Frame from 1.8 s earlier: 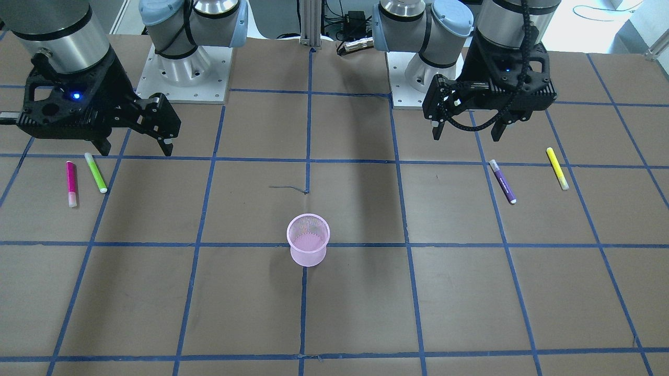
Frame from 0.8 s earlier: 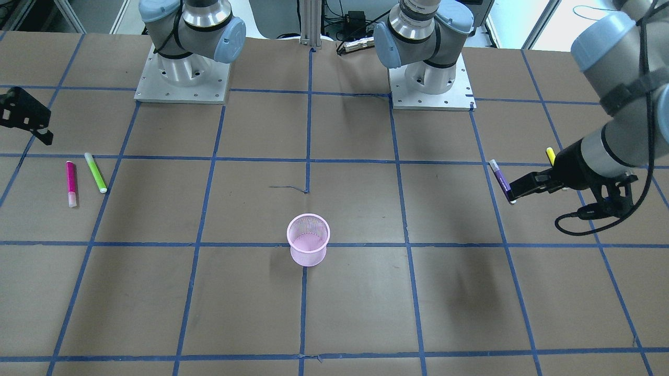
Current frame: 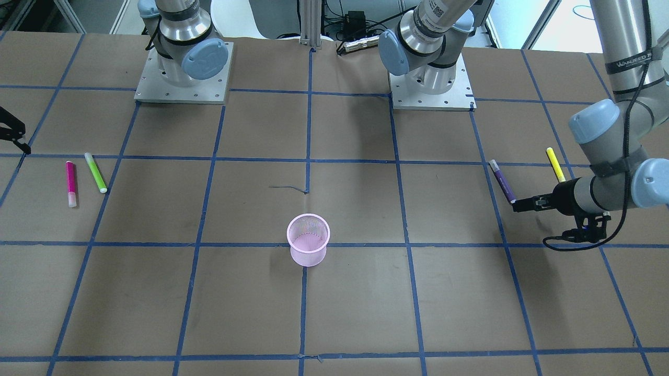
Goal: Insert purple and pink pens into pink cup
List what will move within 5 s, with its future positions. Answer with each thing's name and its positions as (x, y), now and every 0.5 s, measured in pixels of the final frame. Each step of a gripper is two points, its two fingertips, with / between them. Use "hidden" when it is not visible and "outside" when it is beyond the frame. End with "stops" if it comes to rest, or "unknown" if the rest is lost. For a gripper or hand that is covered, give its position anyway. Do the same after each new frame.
pink pen: (71, 184) (71, 184) (71, 184) (71, 184) (71, 184) (71, 184) (66, 183) (40, 183) (14, 184) (117, 202) (225, 220)
purple pen: (503, 182) (503, 182) (503, 182) (503, 182) (503, 182) (503, 182) (504, 182) (511, 183) (517, 185) (512, 181) (507, 178)
robot's left gripper: (543, 203)/(513, 207) (531, 195)/(502, 199) (524, 197)/(502, 198) (521, 197)/(501, 198) (516, 196)/(502, 197) (510, 196)/(502, 196) (511, 197)/(506, 197) (524, 200)/(518, 200) (528, 199)/(522, 200) (523, 195)/(517, 195) (518, 192)/(511, 193)
robot's right gripper: (27, 153)/outside (54, 154)/(19, 172) (68, 157)/(34, 174) (75, 163)/(45, 177) (74, 167)/(53, 177) (75, 169)/(59, 177) (65, 171)/(58, 174) (20, 168)/(11, 171) (1, 162)/outside (100, 168)/(90, 174) (206, 199)/(200, 206)

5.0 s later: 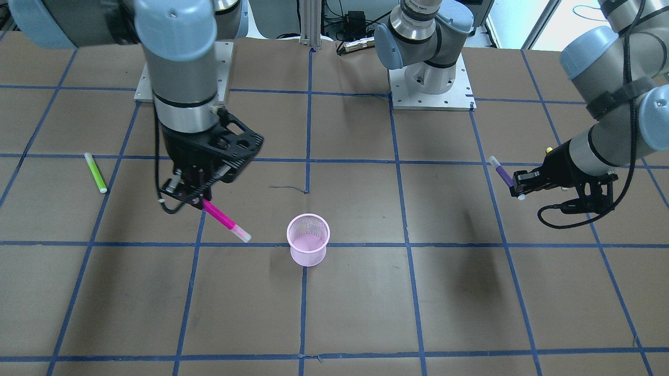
pink pen: (225, 220) (253, 225) (282, 230) (297, 233) (300, 234) stops
purple pen: (507, 178) (504, 178) (502, 179) (488, 186) (464, 198) (440, 210) (393, 219) (346, 228) (322, 235) (319, 240) (317, 241)
robot's left gripper: (518, 192)/(511, 193) (520, 189)/(513, 189) (514, 192)/(507, 192) (511, 196)/(505, 195) (500, 209)/(493, 208) (439, 221)/(431, 220) (377, 227)/(368, 227) (344, 237)/(336, 238) (337, 241)/(329, 243) (334, 248)/(327, 249) (333, 248)/(323, 250)
robot's right gripper: (204, 198)/(198, 205) (265, 205)/(260, 212) (274, 203)/(270, 209) (278, 200)/(261, 225) (228, 194)/(185, 227) (154, 154)/(92, 165) (161, 141)/(105, 142) (172, 141)/(116, 141) (164, 140)/(106, 138) stops

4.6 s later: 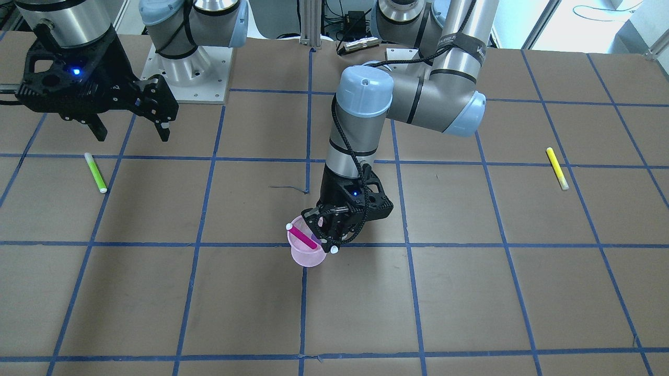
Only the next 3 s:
robot's left gripper: (334, 248)/(326, 250) (333, 248)/(323, 250) (362, 245)/(324, 251) (428, 226)/(383, 230) (501, 151)/(451, 152) (488, 133)/(437, 130) (489, 134)/(437, 130)

